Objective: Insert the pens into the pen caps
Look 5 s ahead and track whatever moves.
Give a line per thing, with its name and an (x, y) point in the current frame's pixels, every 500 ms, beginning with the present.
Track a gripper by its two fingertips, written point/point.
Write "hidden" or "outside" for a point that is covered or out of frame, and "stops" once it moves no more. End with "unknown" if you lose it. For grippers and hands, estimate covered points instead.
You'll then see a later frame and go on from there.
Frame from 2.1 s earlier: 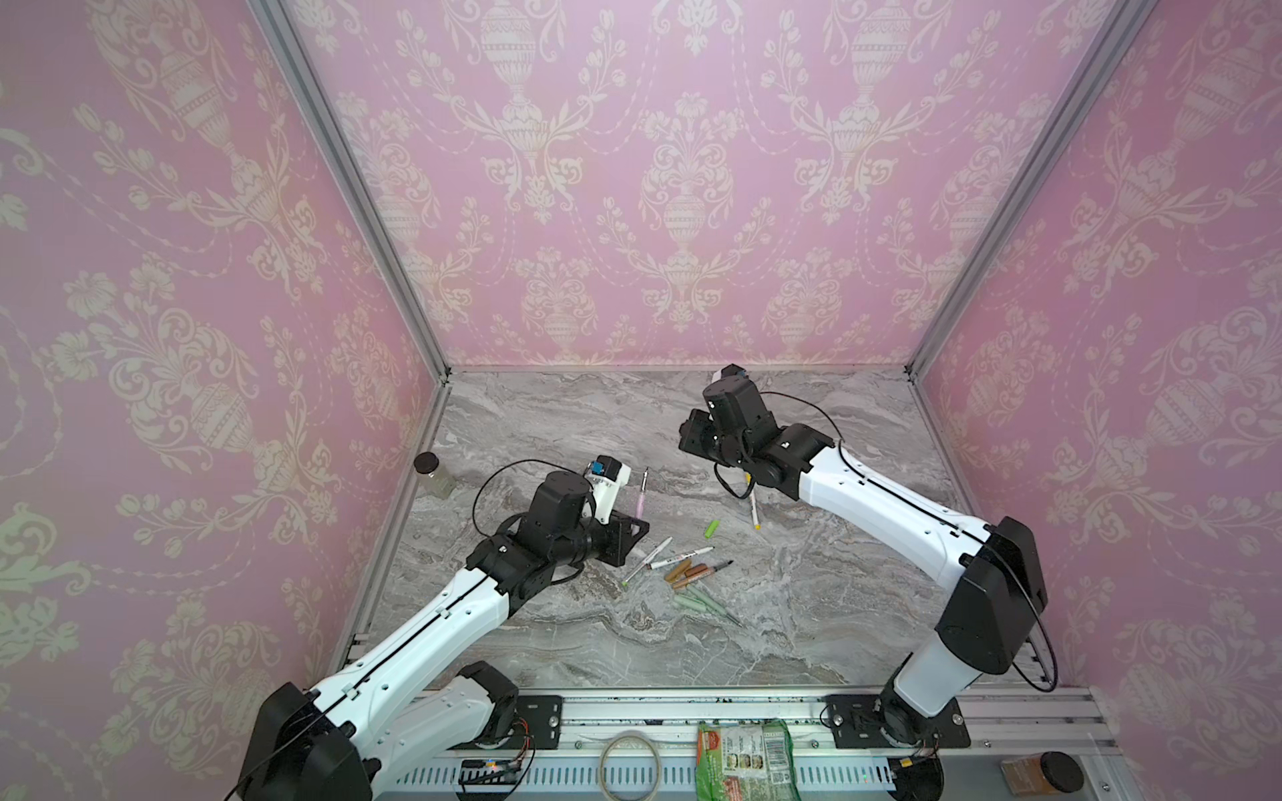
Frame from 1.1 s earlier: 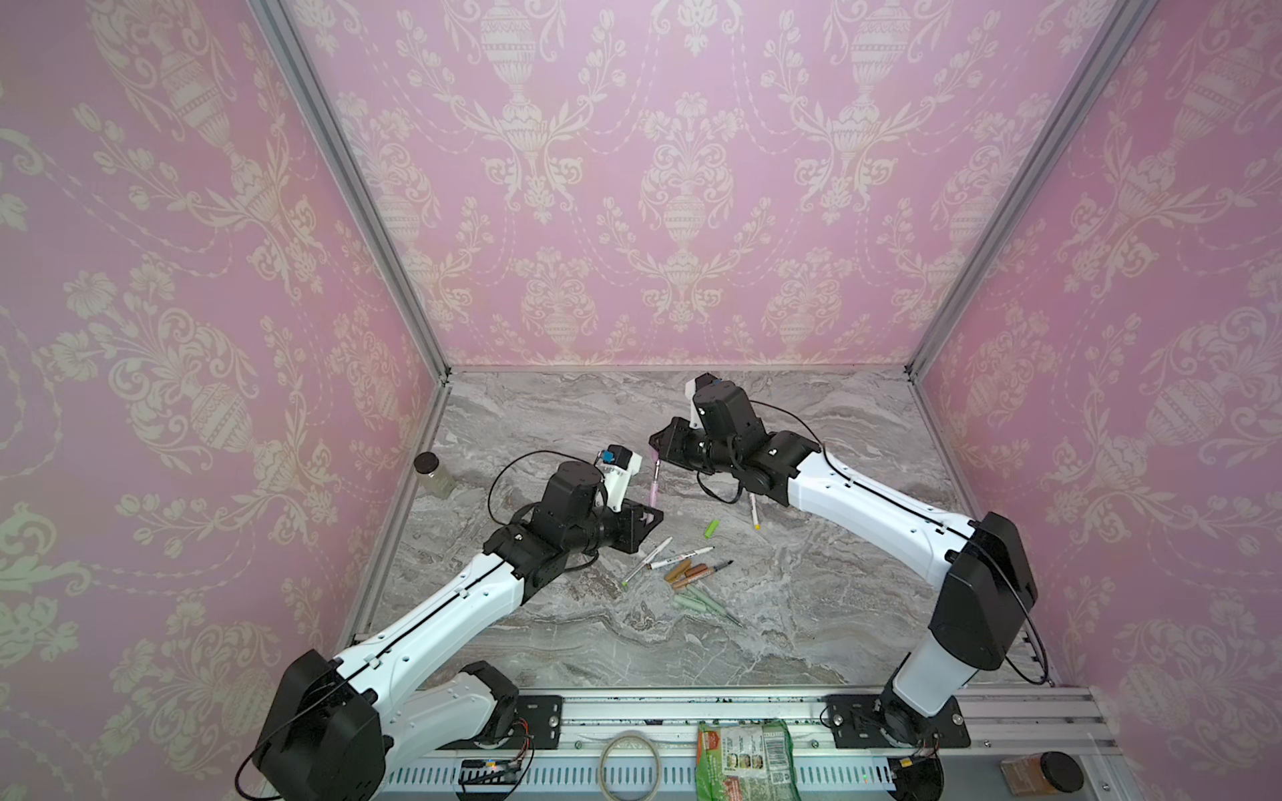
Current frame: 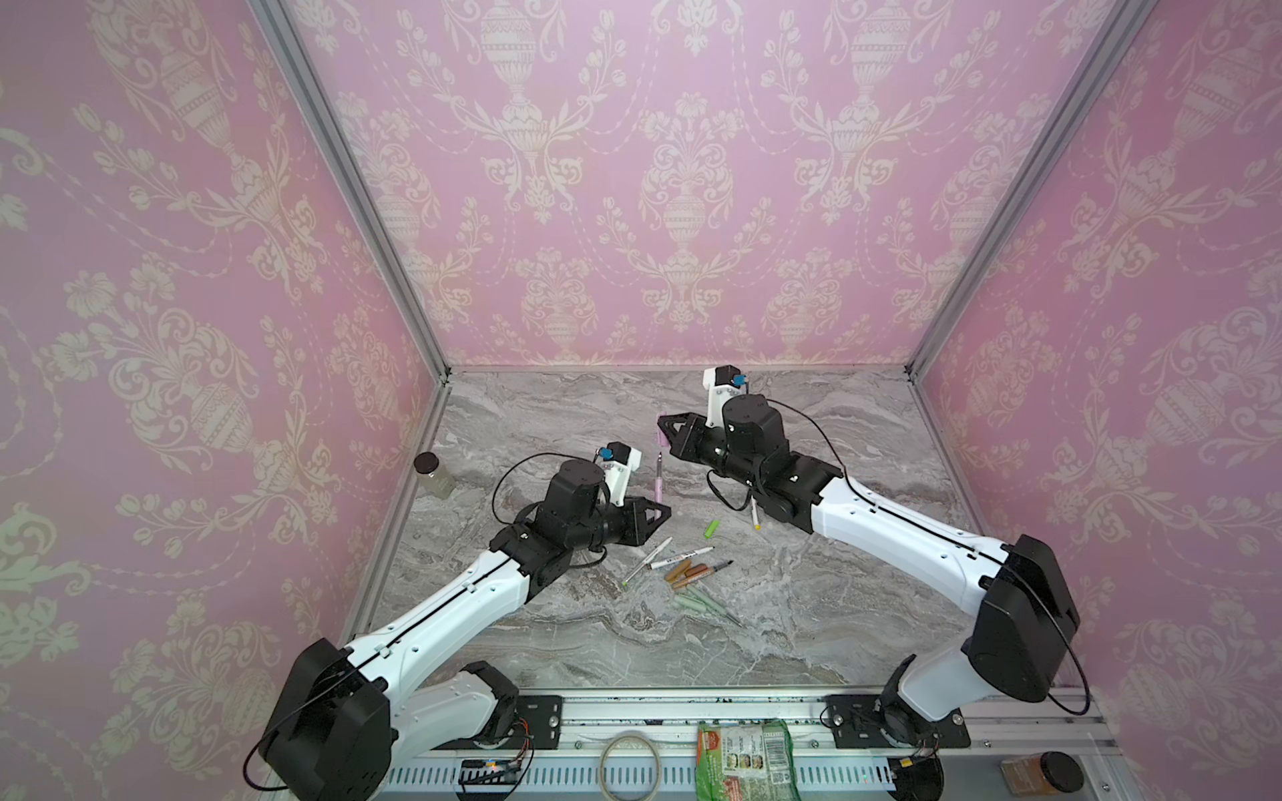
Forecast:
robot's left gripper: (666, 512)/(670, 513) (666, 511)/(670, 511) (666, 511)/(670, 511) (665, 515)/(669, 515) (665, 514)/(669, 515) (664, 514)/(668, 514) (661, 504)/(666, 505) (665, 489)/(670, 490) stops
robot's right gripper: (662, 419)/(665, 420) (660, 415)/(663, 416) (654, 424)/(658, 424) (655, 423)/(659, 424) (657, 426)/(660, 427) (654, 431)/(657, 432) (652, 440)/(656, 441) (661, 433)/(665, 434) (658, 434)/(661, 435) (664, 432)/(667, 433) (687, 404)/(708, 405)

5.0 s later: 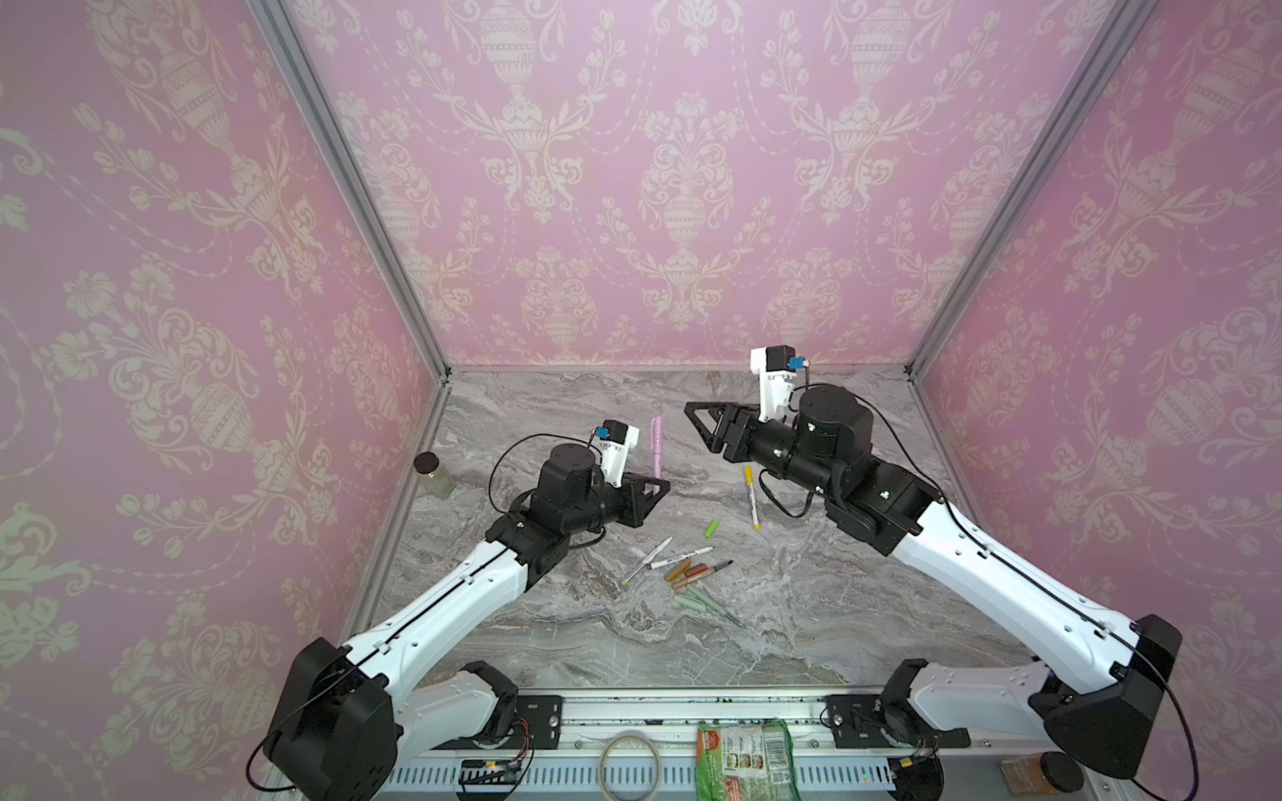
pink pen: (657, 459) (667, 457) (669, 459) (711, 452) (728, 491) (723, 499) stops
pink pen cap: (657, 431) (667, 429) (669, 431) (714, 421) hidden hidden hidden hidden hidden hidden (727, 481)
robot's left gripper: (664, 485)/(669, 486) (676, 484)/(680, 485) (678, 485)/(682, 486) (668, 489)/(687, 491) (641, 498)/(671, 501) (640, 501)/(669, 504) (641, 500)/(671, 502) (641, 499)/(671, 501) (642, 498)/(672, 500) (642, 497)/(672, 499) (607, 473)/(650, 483)
robot's right gripper: (686, 407)/(708, 409) (666, 459)/(686, 458) (665, 462)/(669, 461) (704, 445)/(707, 446) (727, 485)/(730, 485) (719, 496)/(723, 496) (722, 492)/(726, 492) (725, 498)/(728, 498) (727, 501)/(734, 501) (723, 500)/(740, 501) (701, 462)/(724, 462)

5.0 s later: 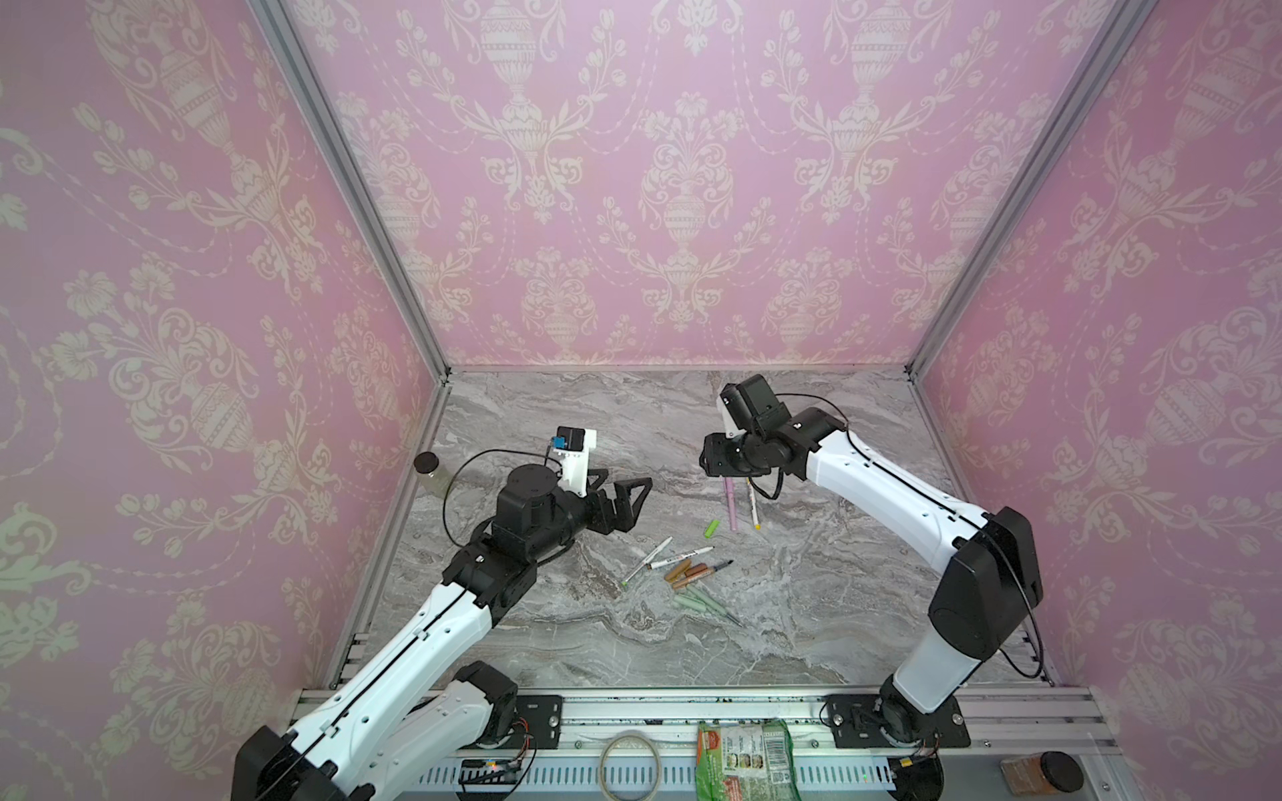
white pen with green tip: (649, 559) (649, 559) (649, 559) (647, 559) (643, 557) (639, 538) (641, 489) (647, 491) (649, 492) (645, 493) (626, 503)
robot's left gripper: (607, 473)/(650, 483) (552, 514)/(601, 511) (554, 552)/(602, 544) (558, 556)/(605, 546) (558, 555)/(605, 545) (564, 552)/(610, 543) (613, 534)/(648, 531) (649, 514)/(666, 511) (657, 508)/(663, 506) (657, 507)/(661, 506) (629, 522)/(633, 522)
robot's right gripper: (701, 462)/(724, 462) (635, 538)/(661, 536) (641, 545)/(666, 546) (648, 550)/(666, 551) (644, 544)/(649, 544) (639, 532)/(641, 532) (640, 471)/(643, 471) (645, 476)/(648, 476) (645, 475)/(648, 475) (649, 472)/(652, 473) (691, 492)/(712, 496)

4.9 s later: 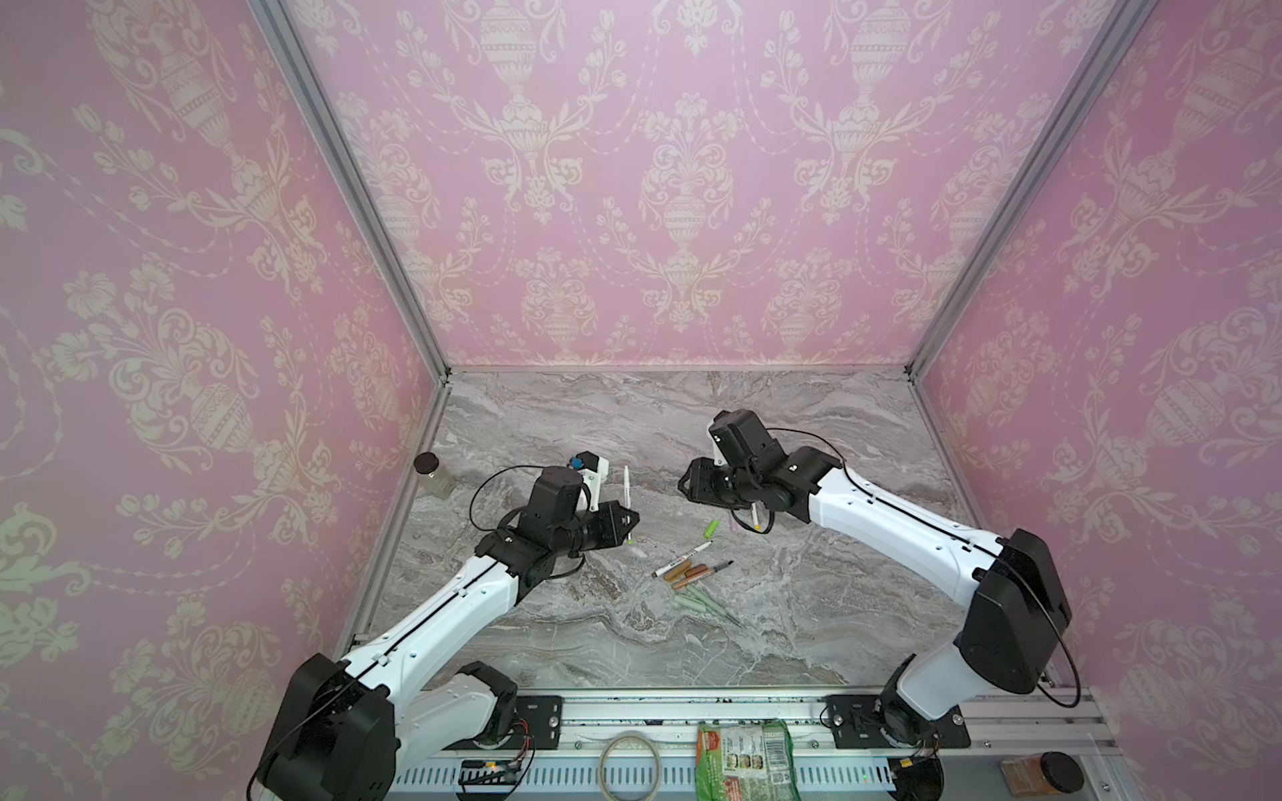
white pen with green tip: (627, 503) (623, 507) (621, 509) (621, 509) (622, 509) (623, 509) (659, 515) stops
bright green pen cap: (711, 529) (711, 529) hidden hidden hidden hidden (701, 447) (675, 469) stops
robot's left gripper: (633, 519)/(638, 518) (628, 524)/(632, 524) (625, 527)/(629, 527) (624, 528)/(629, 527) (624, 528)/(629, 527) (626, 526)/(631, 526) (660, 539)/(664, 540) (667, 534)/(671, 535) stops
robot's right gripper: (681, 484)/(701, 488) (703, 519)/(720, 521) (704, 527)/(718, 528) (704, 524)/(713, 525) (704, 521)/(708, 521) (699, 510)/(703, 511) (700, 437)/(704, 439) (673, 456)/(676, 458) (671, 459)/(675, 461) stops

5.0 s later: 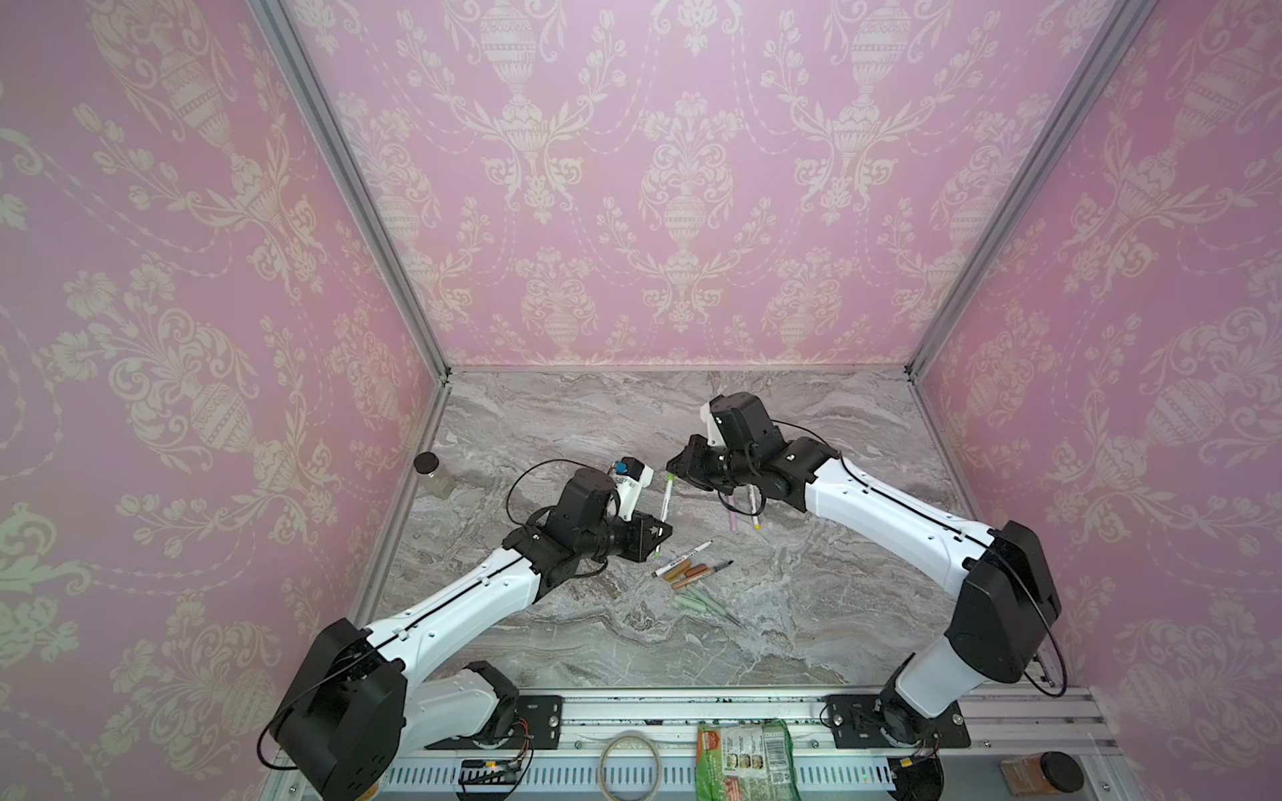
white pen with green tip: (665, 509) (665, 509) (667, 501) (660, 496) (661, 487) (664, 477) (677, 463) (677, 466) (677, 467) (682, 466) (695, 465)
bright green pen cap: (669, 477) (667, 479) (669, 477) (664, 472) (667, 462) (672, 451) (681, 431) (679, 434) (680, 435) (687, 435) (700, 430)
robot's left gripper: (667, 530)/(671, 531) (666, 530)/(671, 530) (672, 517)/(676, 518) (664, 506)/(668, 507) (658, 501)/(662, 502) (660, 496)/(665, 497) (680, 486)/(684, 488) (683, 485)/(687, 486) (683, 485)/(687, 486) (684, 484)/(688, 485) (653, 494)/(683, 505)
robot's right gripper: (669, 466)/(672, 467) (666, 469)/(669, 470) (668, 468)/(671, 469) (662, 462)/(665, 463) (660, 464)/(662, 465) (665, 459)/(668, 460) (697, 412)/(713, 420) (686, 456)/(703, 459) (673, 469)/(683, 470) (675, 467)/(678, 467) (697, 455)/(699, 455)

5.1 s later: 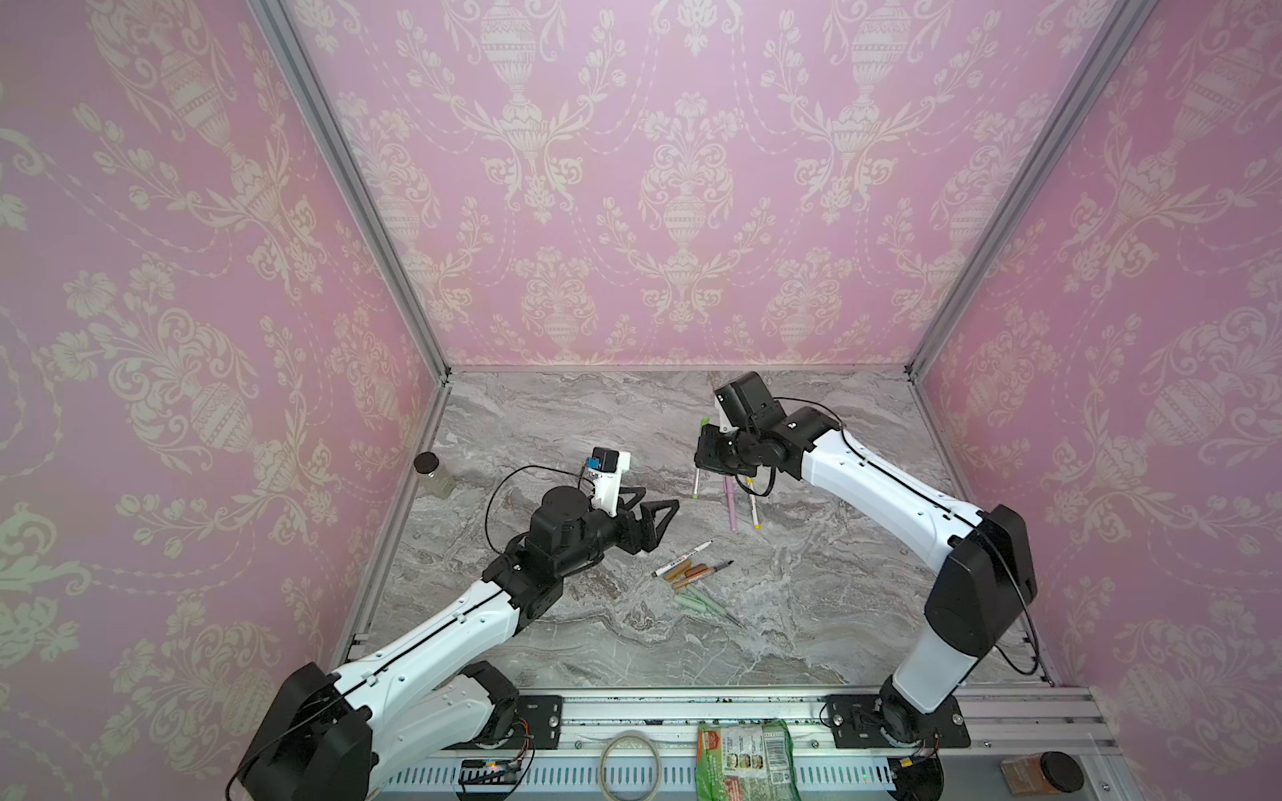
white pen with green tip: (697, 465) (705, 501) stops
bright green pen cap: (703, 429) hidden hidden hidden hidden hidden hidden hidden (707, 481) stops
robot's left gripper: (645, 492)/(678, 505) (633, 498)/(671, 513) (635, 495)/(673, 511) (637, 494)/(675, 510) (638, 493)/(676, 508) (639, 493)/(677, 507) (628, 495)/(667, 509) (612, 528)/(652, 535) (612, 550)/(653, 556) stops
robot's right gripper: (698, 458)/(700, 458) (702, 508)/(704, 508) (708, 503)/(710, 503) (708, 502)/(710, 502) (708, 501)/(711, 501) (702, 498)/(714, 500) (695, 481)/(716, 482) (715, 570)/(739, 573) (704, 569)/(723, 578) stops

